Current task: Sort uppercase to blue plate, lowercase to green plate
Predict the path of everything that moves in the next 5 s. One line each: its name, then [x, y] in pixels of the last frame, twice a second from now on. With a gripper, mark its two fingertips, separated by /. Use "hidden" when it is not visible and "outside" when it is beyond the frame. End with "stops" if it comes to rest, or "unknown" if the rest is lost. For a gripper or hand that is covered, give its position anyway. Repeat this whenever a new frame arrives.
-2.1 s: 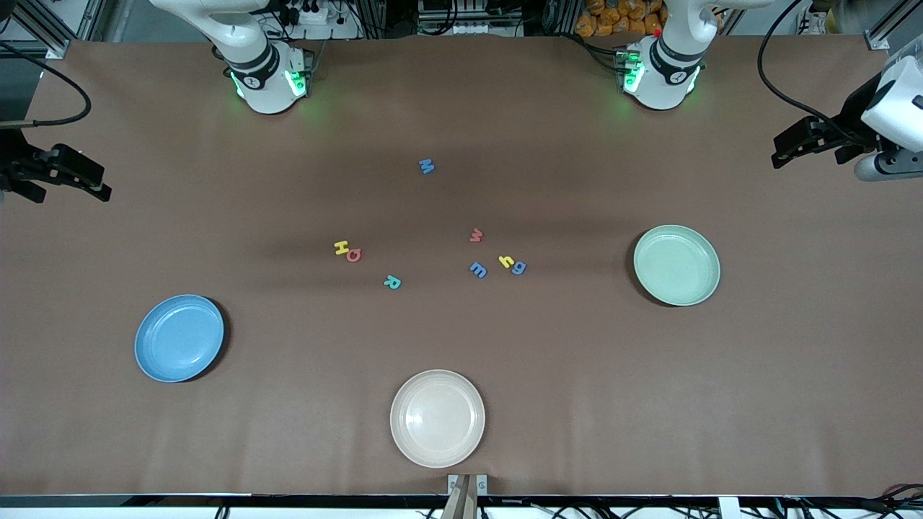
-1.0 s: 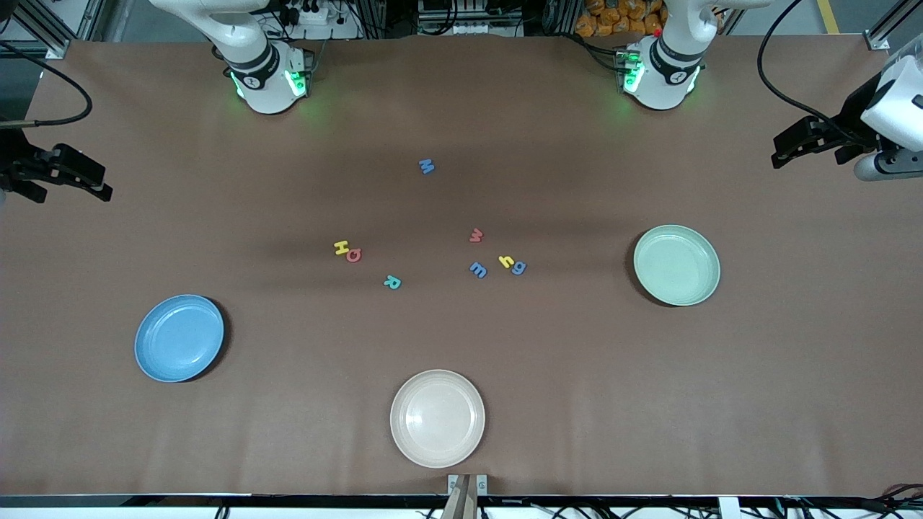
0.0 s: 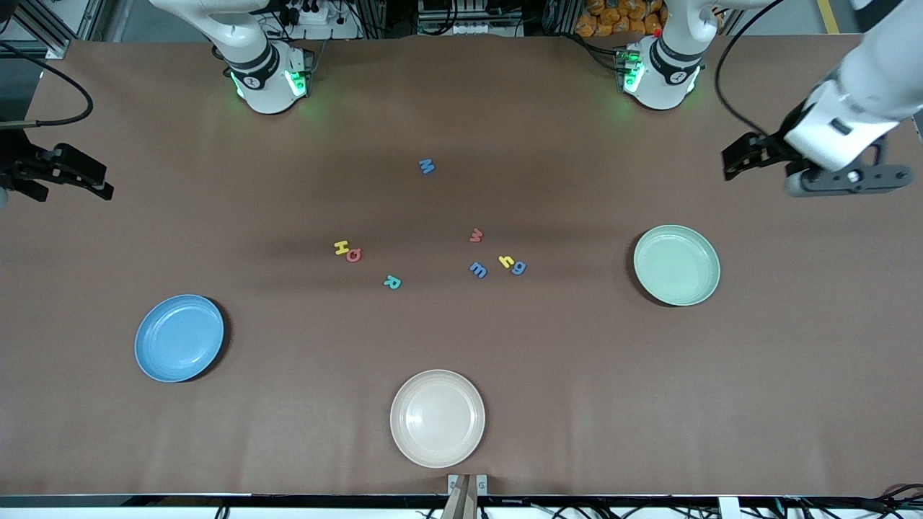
robot's left gripper: [728, 177]/[785, 174] [664, 197]/[717, 192] [598, 211]/[646, 203] [532, 203]/[578, 201] [484, 205]/[526, 209] [472, 220]/[511, 225] [464, 221]/[501, 229] [456, 224]/[491, 233] [457, 226]/[491, 235] stops
robot's right gripper: [50, 196]/[110, 194] [51, 196]/[110, 194] [63, 202]/[120, 201] [92, 219]/[145, 217] [141, 243]/[187, 241] [203, 254]/[245, 254] [242, 253]/[282, 254] [286, 248]/[324, 250] [305, 245]/[342, 245] [318, 247]/[353, 246] [319, 248]/[354, 246]

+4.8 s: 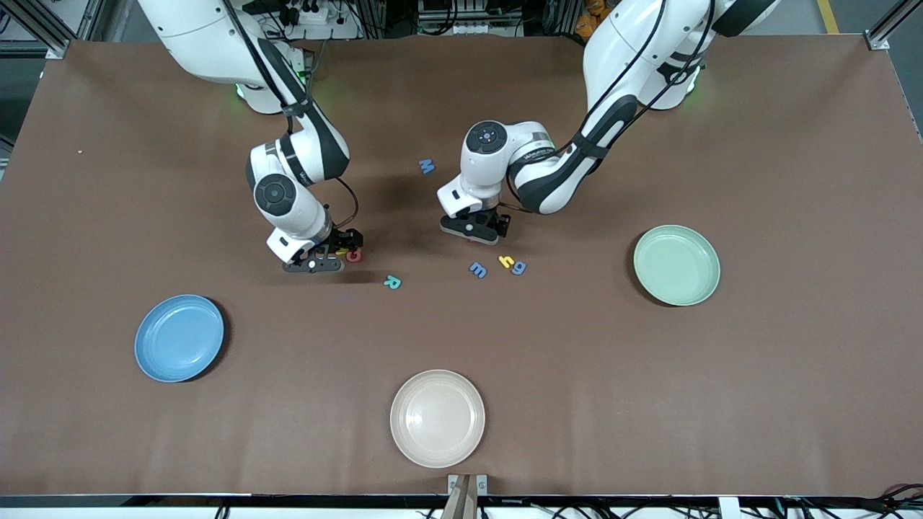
yellow uppercase letter H: [342, 248] [342, 248] [342, 248] [342, 248] [342, 249] [331, 255] [292, 270] [235, 282] [191, 299] [174, 314] [180, 319]
robot's left gripper: [461, 230]/[491, 238] [464, 231]/[490, 239] [467, 233]/[489, 240] [468, 234]/[486, 240] [469, 235]/[485, 240] [470, 235]/[484, 240] [471, 236]/[482, 240] [471, 236]/[481, 240] [484, 245]/[494, 248] [532, 260]/[543, 263] [630, 269]/[642, 273]
robot's right gripper: [319, 248]/[354, 247] [320, 246]/[355, 244] [324, 245]/[359, 243] [326, 247]/[360, 245] [331, 249]/[357, 247] [332, 252]/[347, 251] [287, 268]/[300, 269] [225, 279]/[239, 276] [184, 304]/[197, 295] [163, 322]/[175, 311] [165, 328]/[194, 303]

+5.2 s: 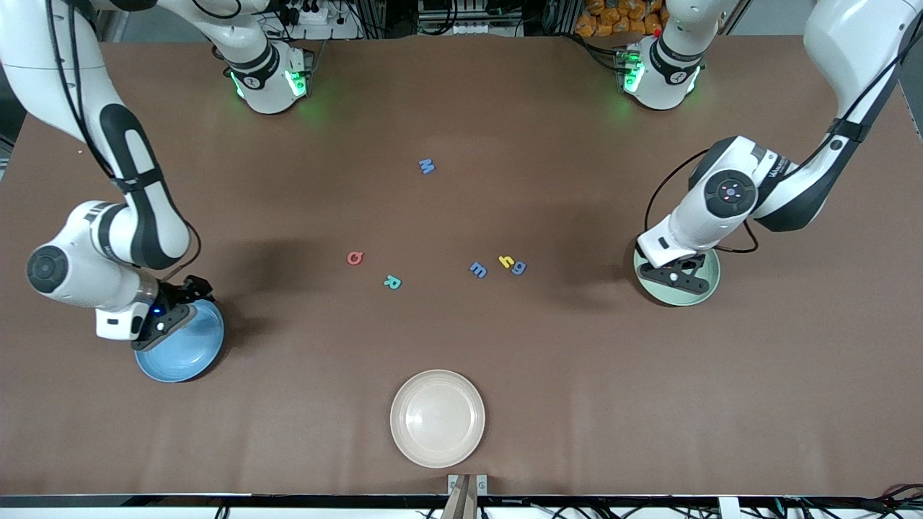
robot's left gripper: [651, 263]/[662, 267] [671, 262]/[683, 266] [672, 267]/[686, 271] [661, 269]/[682, 273] [619, 264]/[641, 263] [597, 265]/[617, 260] [571, 264]/[591, 257] [548, 265]/[565, 256] [520, 268]/[537, 259] [511, 270]/[528, 260] [498, 271]/[514, 260]
robot's right gripper: [182, 322]/[211, 299] [225, 306]/[262, 294] [271, 284]/[309, 288] [307, 271]/[340, 285] [318, 264]/[351, 278] [340, 253]/[370, 270] [340, 249]/[369, 267] [339, 249]/[367, 267] [347, 255]/[362, 264] [341, 261]/[352, 267] [286, 275]/[299, 280]

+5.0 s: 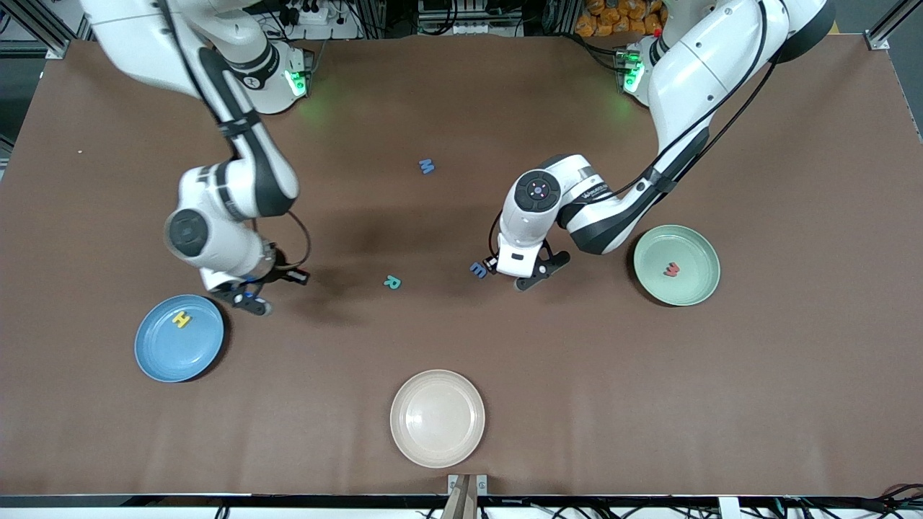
robot's left gripper: [499, 270]/[514, 260] [498, 272]/[513, 262] [497, 267]/[512, 257] [497, 266]/[511, 257] [499, 264]/[507, 259] [506, 264]/[515, 259] [532, 270]/[542, 266] [581, 273]/[591, 270] [640, 267]/[651, 265] [671, 265]/[682, 264] [666, 266]/[683, 265]
robot's right gripper: [292, 274]/[305, 279] [224, 286]/[239, 284] [193, 303]/[207, 296] [174, 322]/[199, 304] [183, 315]/[218, 294] [221, 307]/[258, 292] [253, 319]/[291, 301] [313, 315]/[348, 292] [355, 311]/[386, 286] [377, 294]/[406, 271] [379, 291]/[407, 268]

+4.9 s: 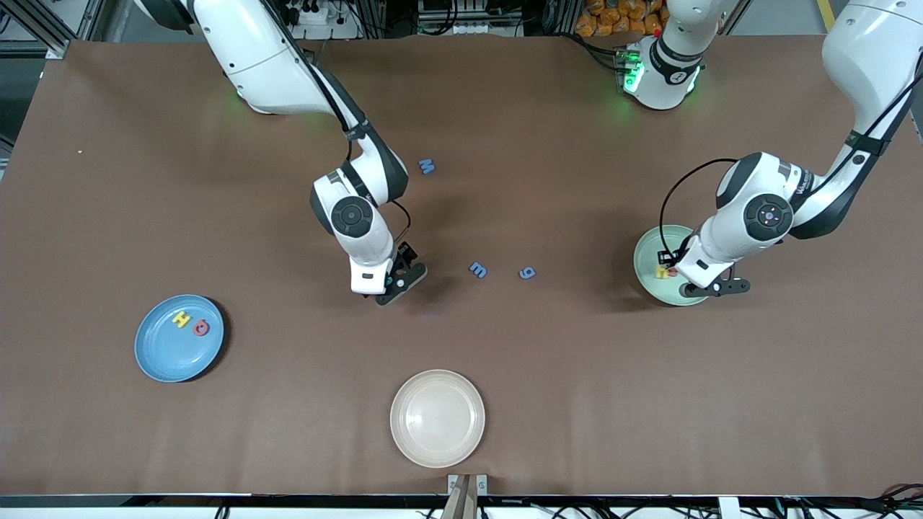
robot's left gripper: [667, 266]/[682, 265] [659, 267]/[675, 265] [611, 265]/[627, 262] [583, 271]/[599, 266] [554, 270]/[574, 263] [531, 273]/[550, 266] [529, 280]/[547, 272] [523, 282]/[541, 275] stops
robot's right gripper: [379, 291]/[407, 268] [385, 290]/[404, 275] [380, 293]/[389, 286] [315, 314]/[326, 309] [237, 338]/[248, 331] [169, 353]/[182, 341] [157, 359]/[191, 327] [168, 348]/[202, 317] [218, 320]/[255, 297] [263, 291]/[301, 274] [263, 291]/[301, 274]

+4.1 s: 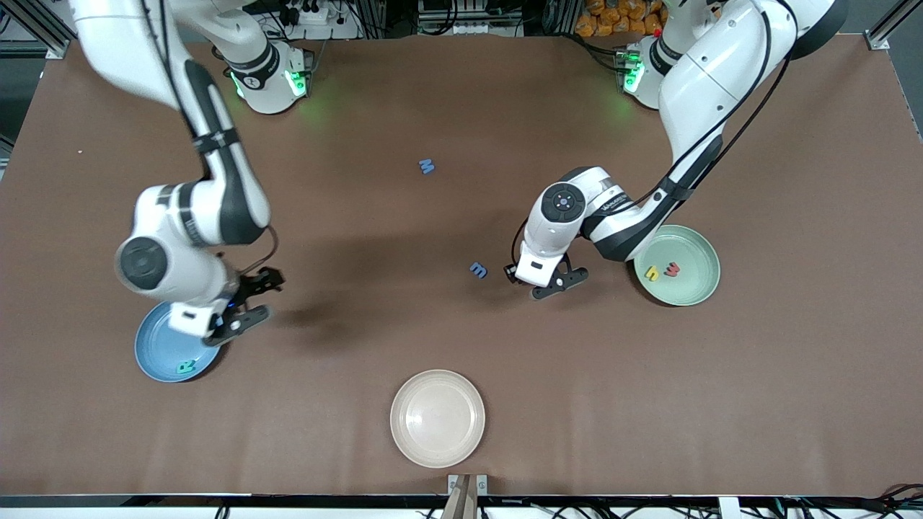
robot's left gripper: [518, 281]/[536, 273] [519, 283]/[537, 275] [518, 282]/[535, 274] [520, 281]/[534, 275] [520, 281]/[533, 275] [529, 282]/[542, 278] [556, 286]/[570, 282] [591, 290]/[606, 287] [670, 287]/[686, 286] [676, 273]/[692, 272] [669, 273]/[694, 272]
robot's right gripper: [237, 309]/[275, 289] [263, 291]/[301, 274] [263, 291]/[301, 274] [263, 291]/[301, 274] [263, 290]/[301, 274] [266, 288]/[304, 272] [263, 288]/[302, 273] [263, 288]/[302, 273] [254, 287]/[295, 276] [244, 278]/[286, 273] [242, 273]/[284, 268]

